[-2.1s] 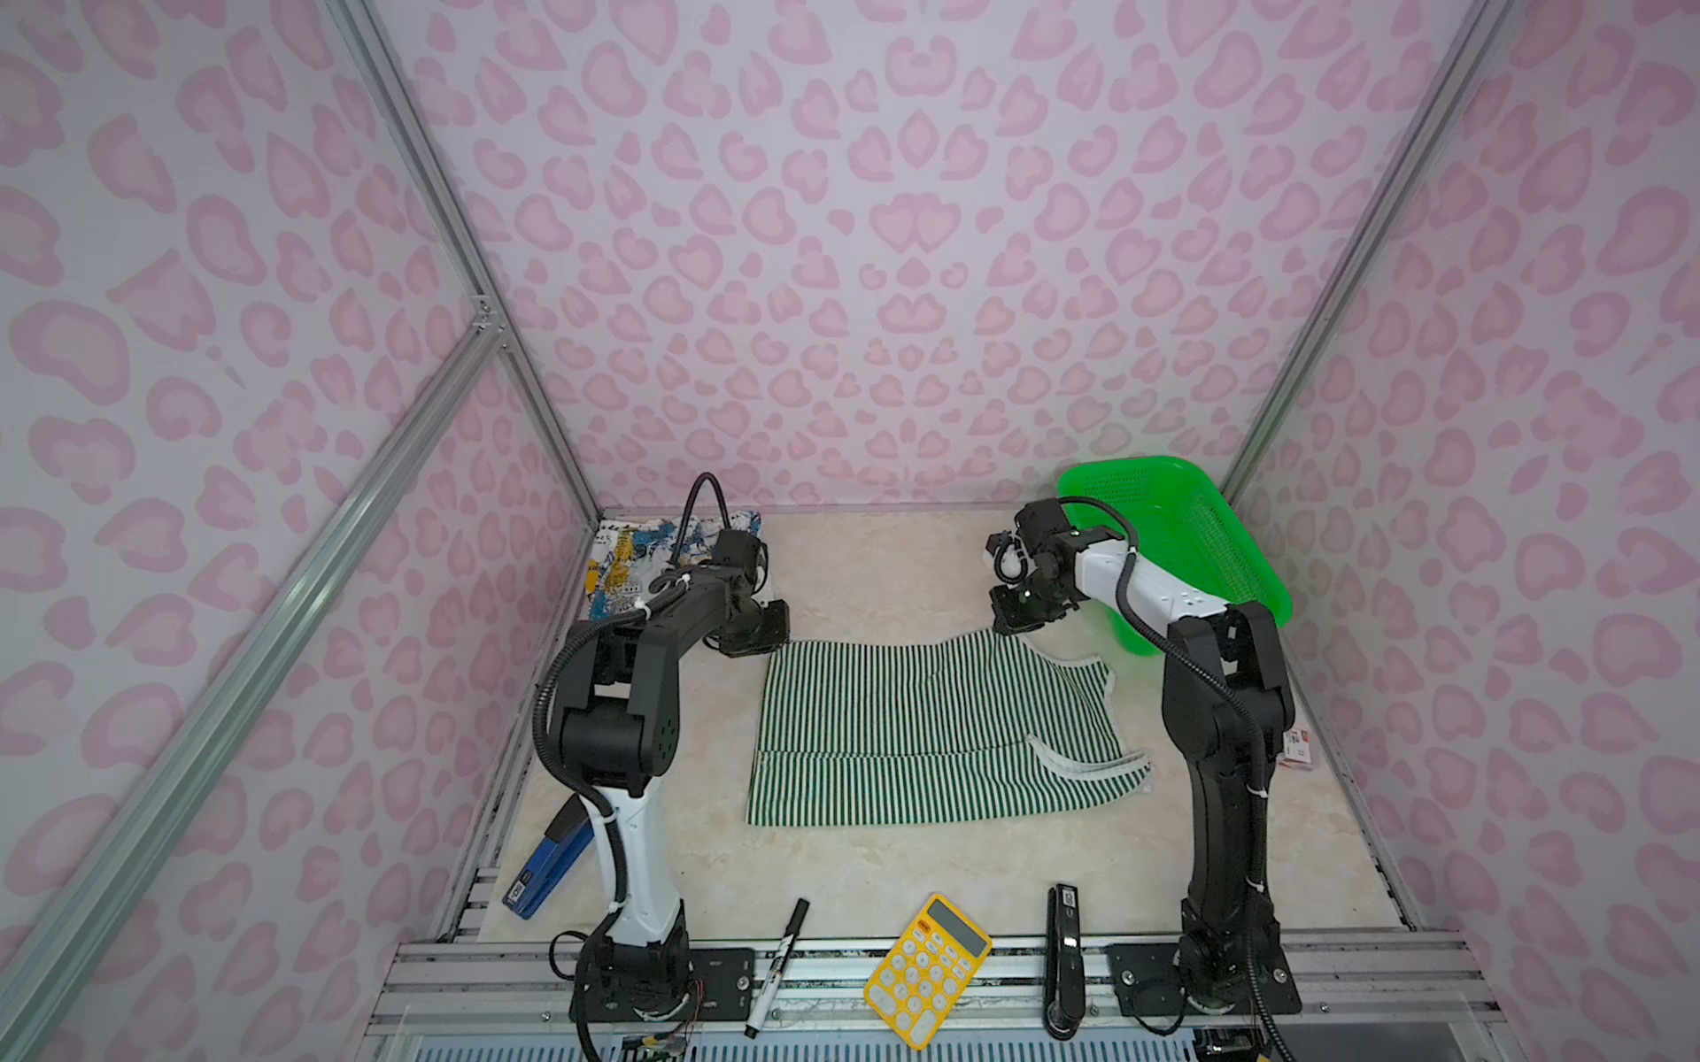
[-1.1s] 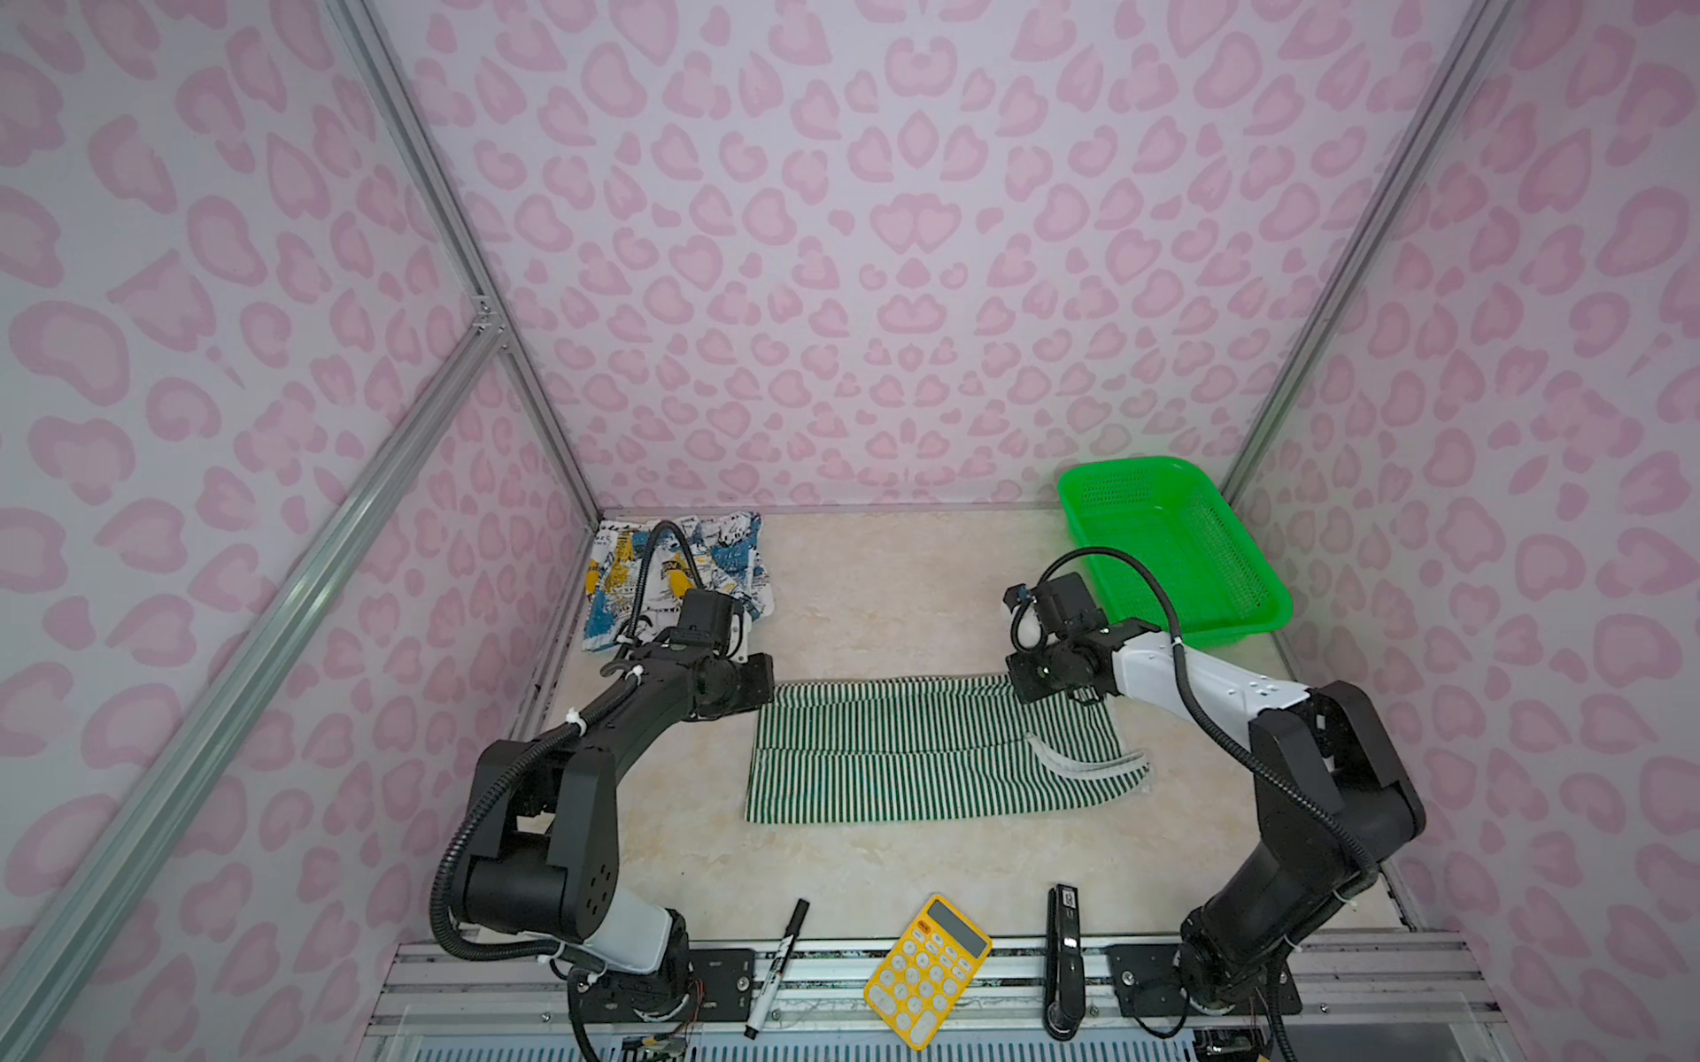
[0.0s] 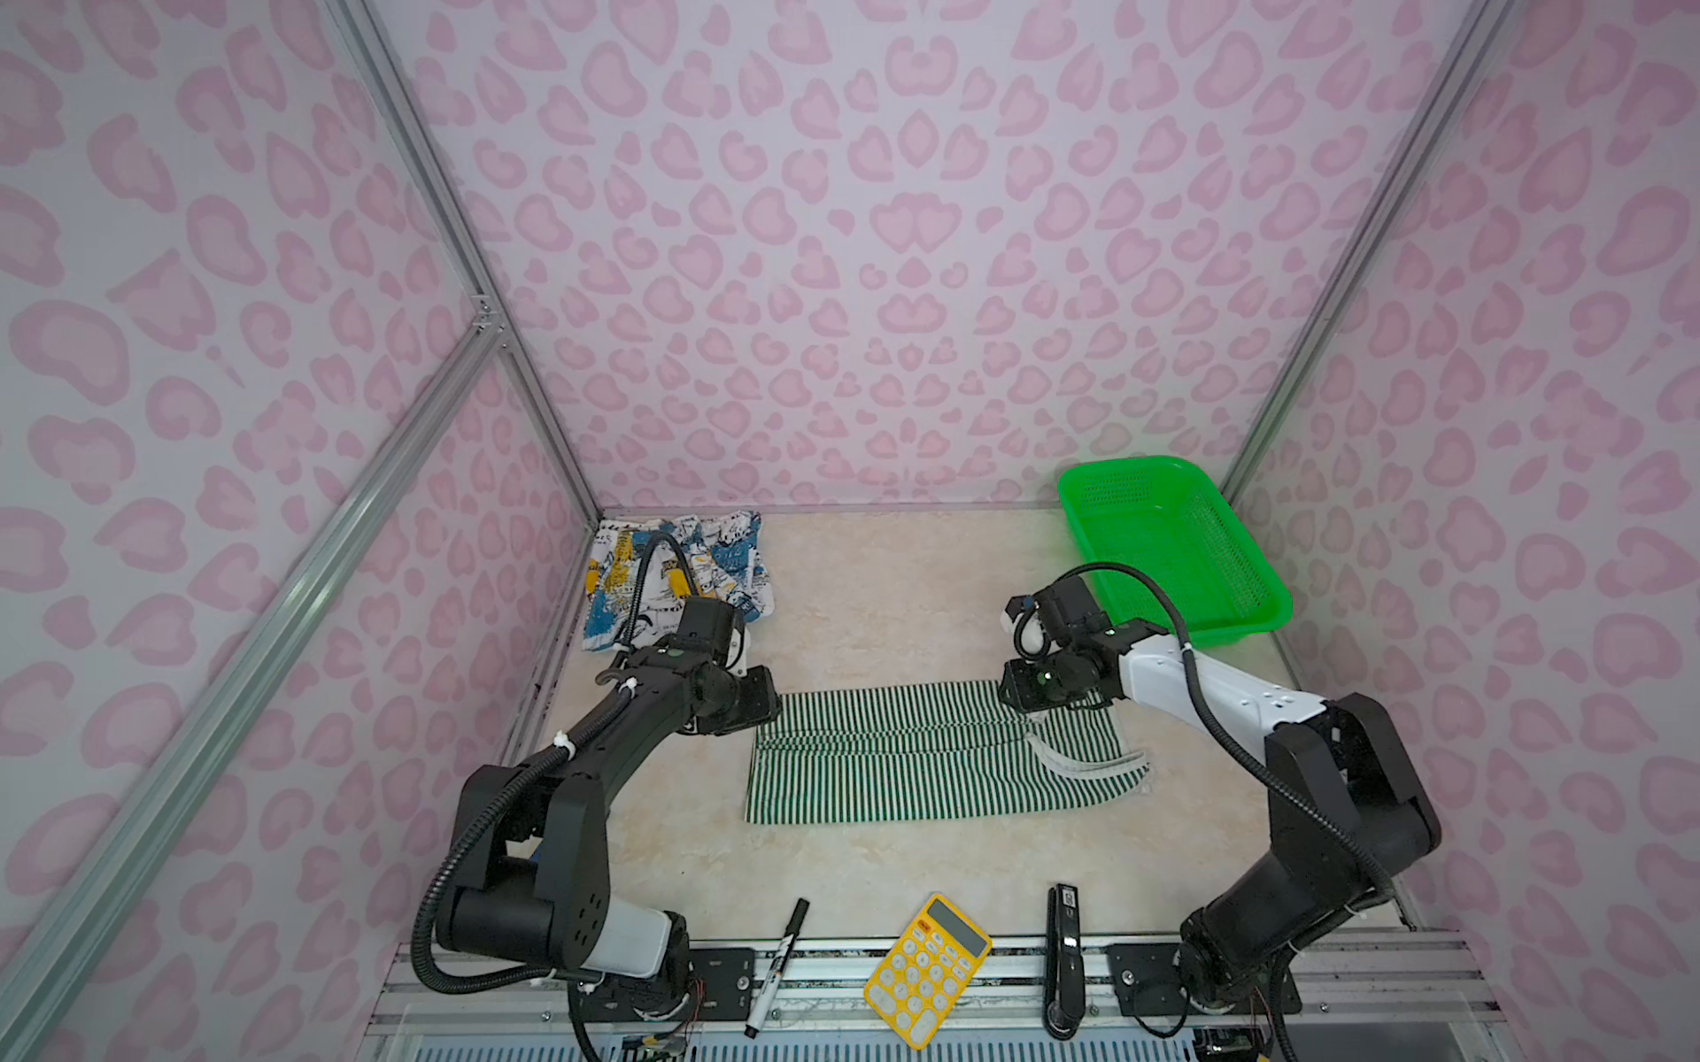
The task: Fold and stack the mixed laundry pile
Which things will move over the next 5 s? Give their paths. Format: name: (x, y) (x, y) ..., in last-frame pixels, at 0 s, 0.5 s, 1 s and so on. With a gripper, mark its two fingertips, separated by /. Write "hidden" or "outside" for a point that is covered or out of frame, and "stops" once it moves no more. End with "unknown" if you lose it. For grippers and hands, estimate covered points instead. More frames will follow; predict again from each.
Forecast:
green-and-white striped tank top: (935, 751) (935, 751) (935, 751) (929, 749) (925, 751) (924, 751) (924, 751) (922, 753) (919, 757) (910, 748) (889, 727)
robot's left gripper: (755, 716)/(780, 709) (763, 719)/(785, 712) (763, 721)/(784, 714) (775, 716)/(778, 715) (749, 714)/(767, 708) (746, 725)/(758, 721) (753, 708)/(753, 708) (747, 703)/(747, 703) (725, 717)/(753, 710) (708, 686)/(754, 675) (706, 713)/(759, 697)
robot's right gripper: (1000, 697)/(1015, 695) (1013, 739)/(1023, 738) (1014, 713)/(1034, 713) (1020, 718)/(1042, 723) (1017, 713)/(1037, 717) (1009, 706)/(1030, 708) (1017, 706)/(1018, 706) (1016, 720)/(1016, 720) (1030, 713)/(1050, 714) (1031, 700)/(1044, 701) (942, 569)/(968, 562)

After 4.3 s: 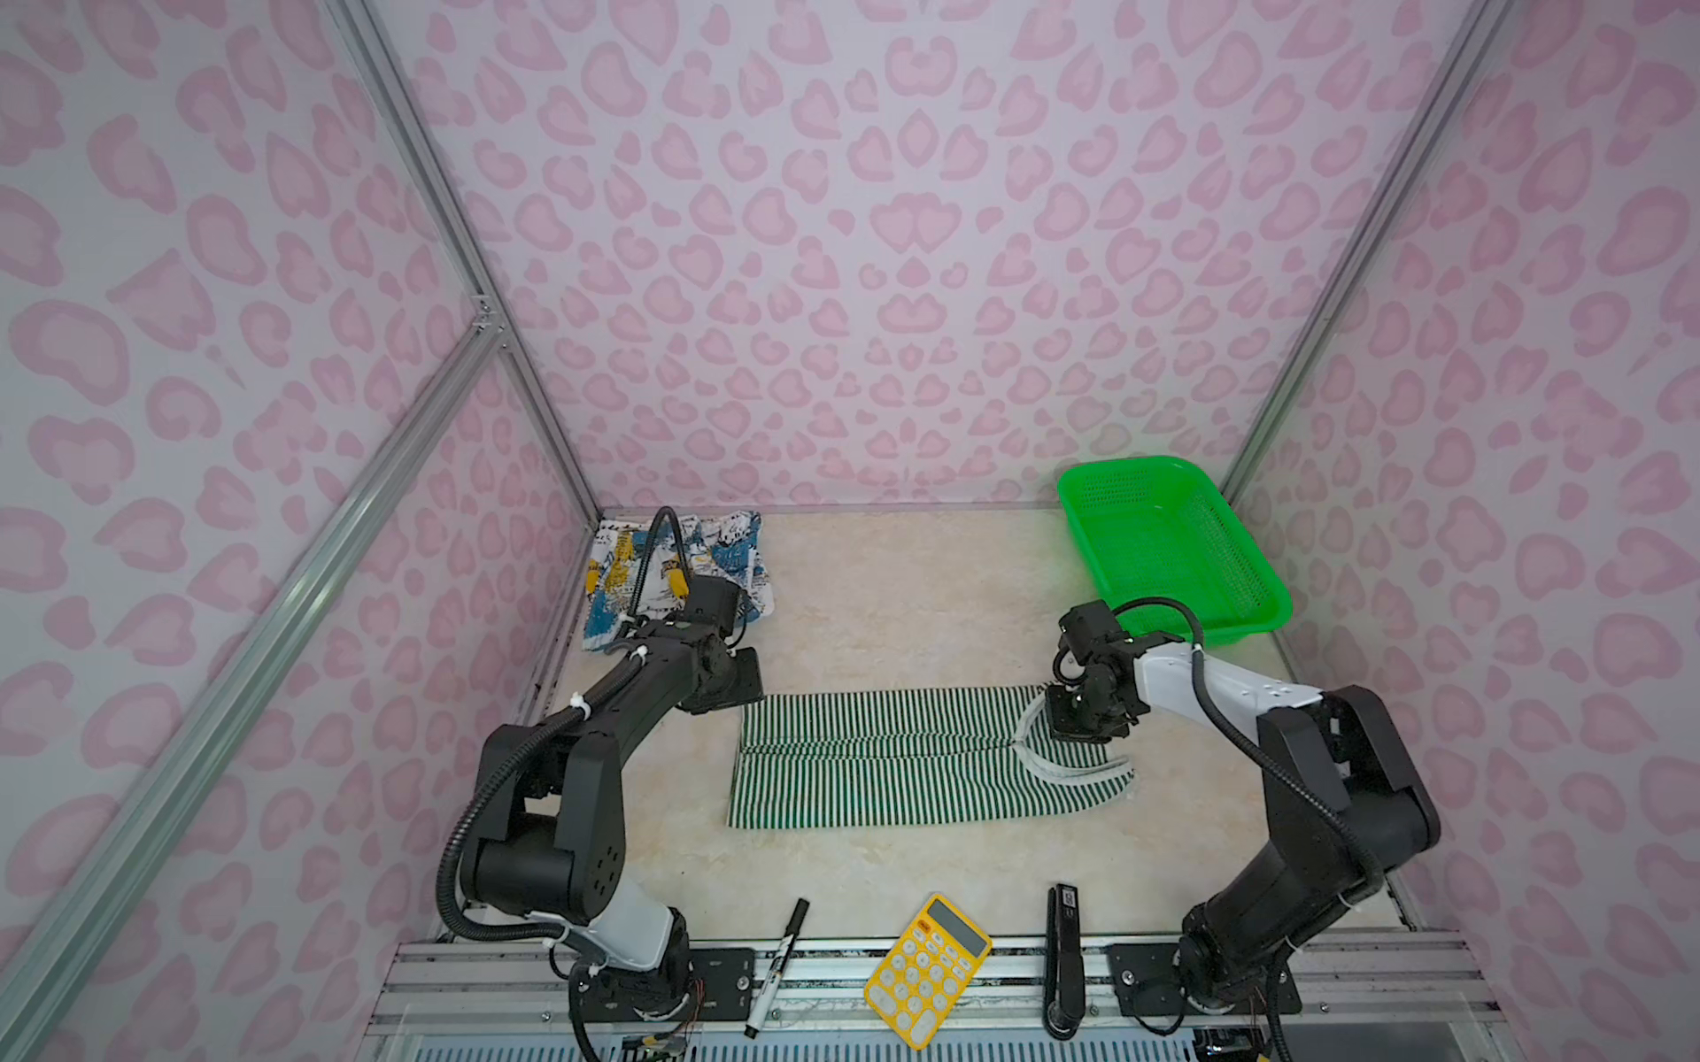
green-and-white striped tank top: (919, 757) (898, 735) (876, 714) (864, 691) (884, 675) (922, 672) (939, 674) stops
robot's left gripper: (719, 697)/(753, 689) (702, 703)/(755, 688) (709, 709)/(759, 693) (725, 730)/(766, 716) (778, 751)/(810, 743) (873, 791)/(899, 790) (864, 805)/(892, 802) (889, 812)/(898, 810) (900, 820)/(901, 820) stops
robot's right gripper: (1053, 733)/(1068, 734) (970, 599)/(984, 599) (938, 677)/(965, 666) (950, 700)/(967, 699) (963, 600)/(979, 601) (1016, 731)/(1049, 728) (1011, 804)/(1047, 804) (997, 797)/(1012, 799) (1022, 806)/(1032, 807) (1028, 821)/(1040, 822) (1027, 800)/(1028, 800)

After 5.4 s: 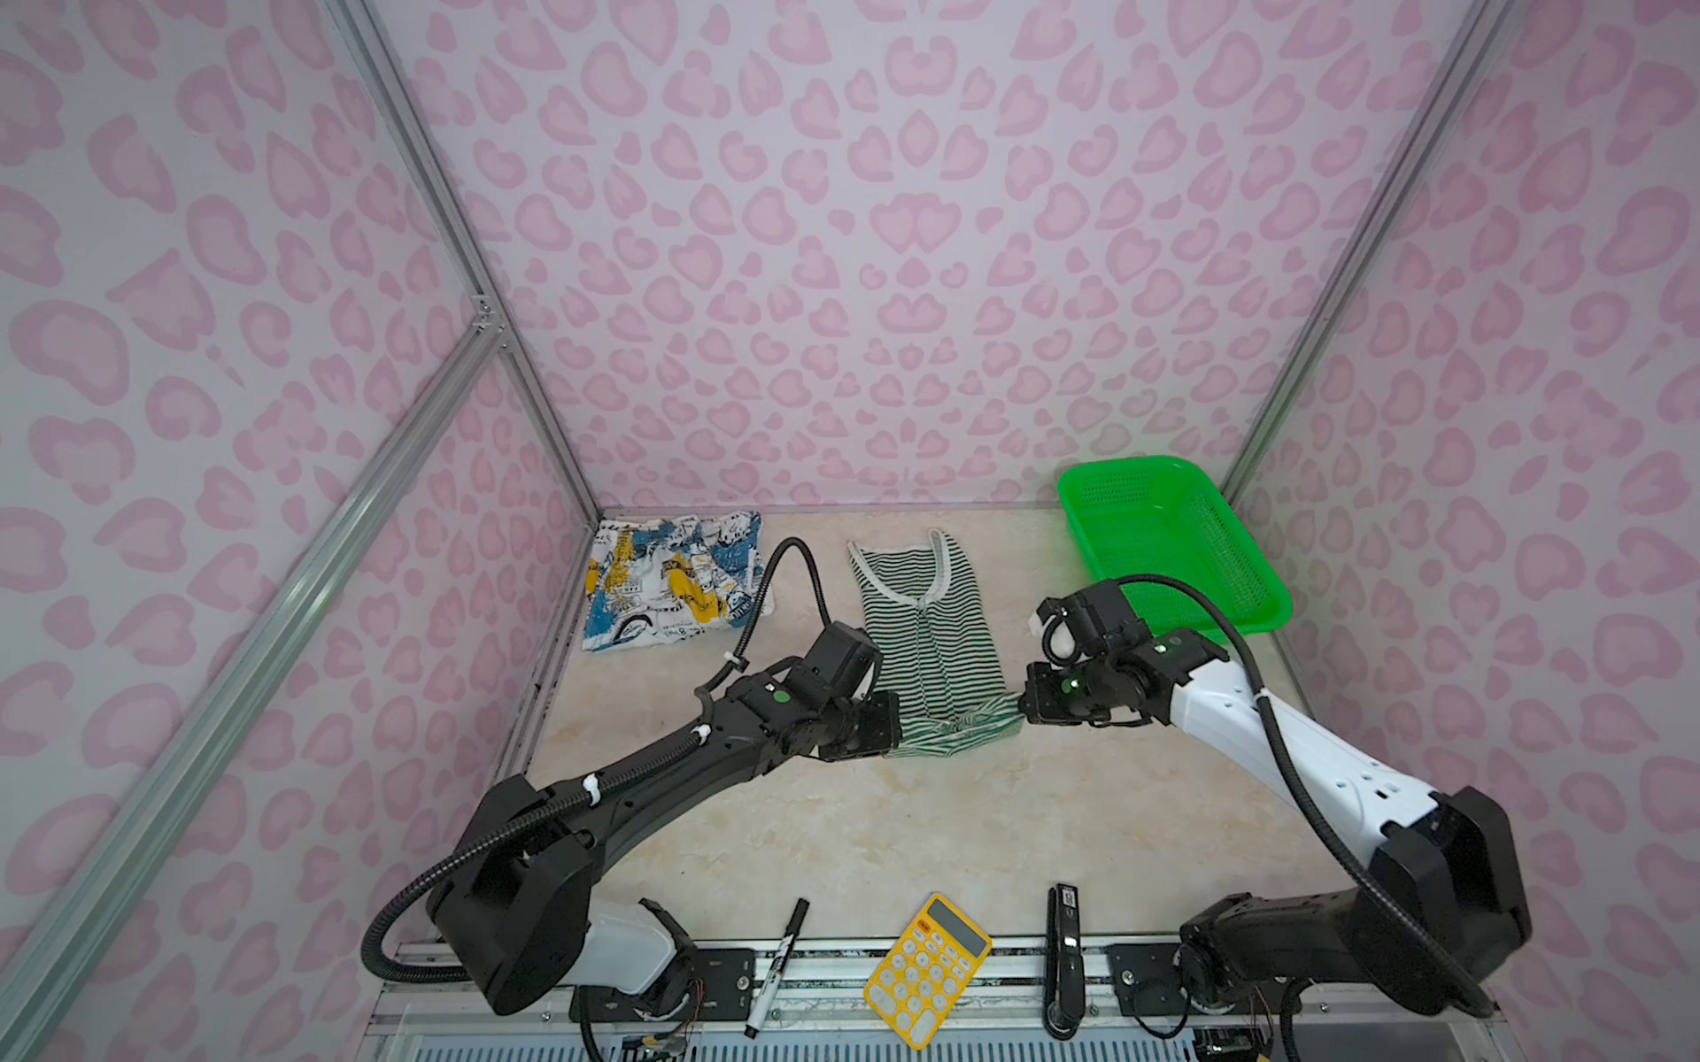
green-and-white striped tank top: (932, 648) (932, 635) (934, 626) (922, 618) (921, 616) (926, 612) (924, 609) (922, 613) (925, 651) (930, 685) (921, 665)
robot's left gripper: (898, 734)/(900, 734) (890, 676)/(891, 675) (886, 648)/(886, 648) (854, 631)/(874, 620) (834, 628)/(862, 616) (838, 680)/(869, 672) (849, 696)/(872, 691) (864, 688)/(872, 686) (873, 735)/(873, 735) (882, 762)/(882, 762) (856, 657)/(856, 657)
robot's right gripper: (1022, 705)/(1023, 705) (986, 640)/(987, 640) (988, 624)/(996, 626) (984, 615)/(1000, 616) (924, 628)/(930, 627) (924, 612)/(938, 611) (979, 673)/(1003, 672) (970, 682)/(987, 683) (994, 733)/(994, 733) (1020, 743)/(1021, 743) (980, 637)/(981, 637)

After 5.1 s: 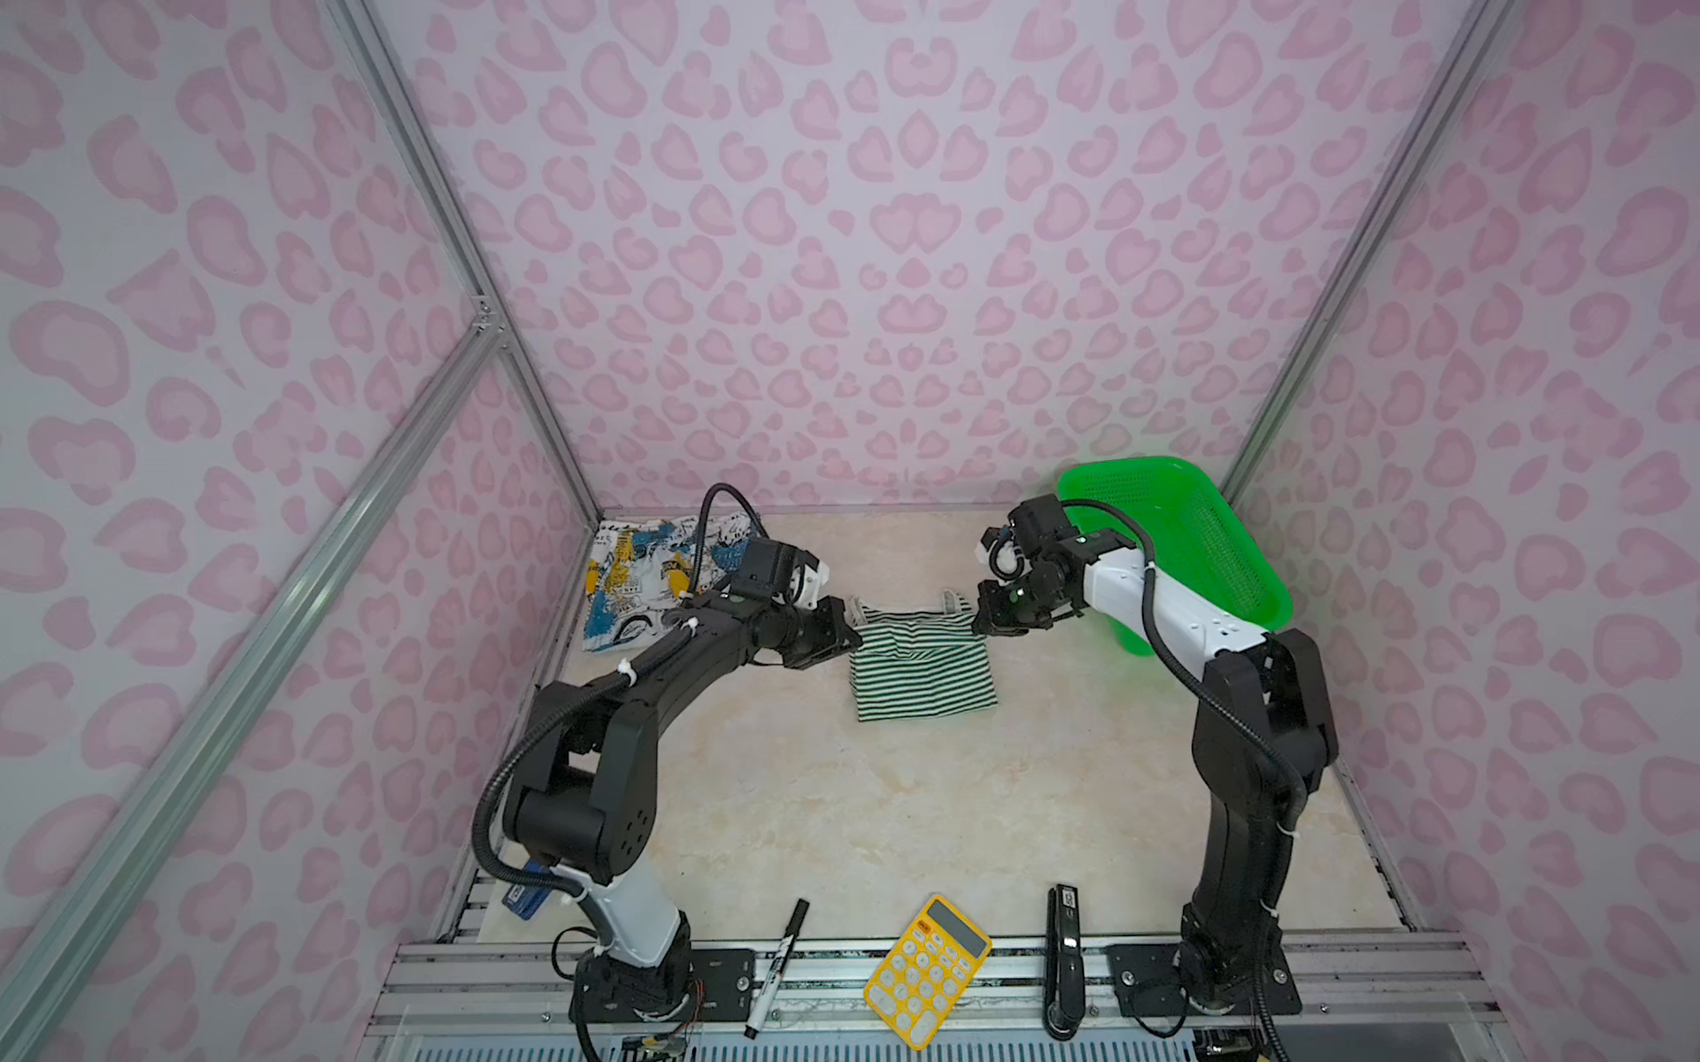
green-and-white striped tank top: (919, 661) (919, 648) (919, 648) (919, 648) (928, 646) (930, 645) (931, 645) (935, 642) (928, 633) (879, 599) (773, 556)
robot's left gripper: (861, 641)/(861, 641) (852, 621)/(859, 616) (826, 596)/(849, 581) (809, 635)/(835, 622) (817, 634)/(842, 623) (839, 647)/(870, 639) (838, 659)/(869, 650) (862, 654)/(892, 645) (885, 650)/(889, 648) (842, 577)/(844, 577) (752, 514)/(754, 514)
robot's right gripper: (976, 627)/(976, 627) (969, 604)/(986, 605) (960, 620)/(986, 615) (967, 604)/(968, 604) (990, 593)/(990, 593) (1002, 613)/(1024, 614) (981, 665)/(1008, 666) (994, 661)/(995, 661) (988, 656)/(998, 657) (1022, 630)/(1044, 631) (1036, 644)/(1059, 644)

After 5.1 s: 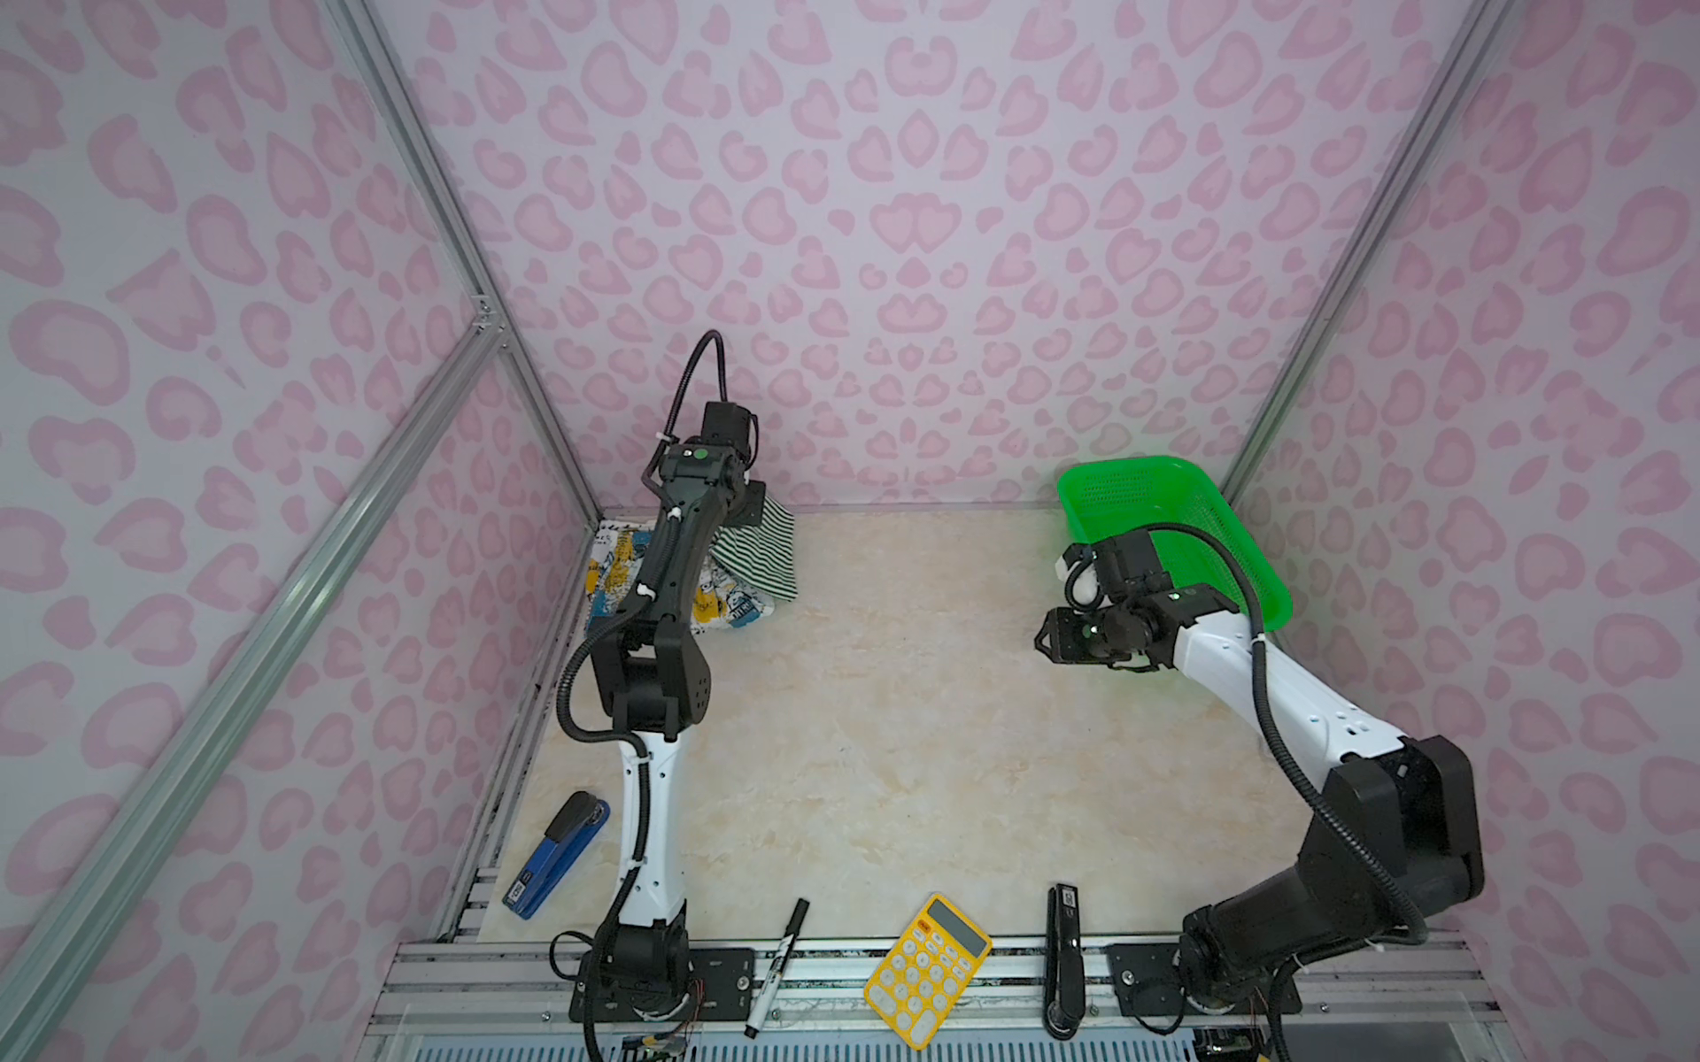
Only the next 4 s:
green-and-white striped tank top: (752, 547) (725, 544) (672, 547) (676, 563) stops
robot's left gripper: (732, 512)/(734, 513) (692, 511)/(694, 512) (632, 541)/(633, 541) (581, 545)/(633, 539) (605, 615)/(666, 601) (619, 674)/(683, 656) (649, 668)/(711, 657) (642, 658)/(705, 645) (642, 654)/(705, 643)
robot's right gripper: (1038, 643)/(1061, 643) (1035, 637)/(1058, 636) (1025, 640)/(1048, 639) (1040, 636)/(1065, 634) (1096, 603)/(1151, 602) (1133, 647)/(1199, 660) (1125, 648)/(1191, 656) stops

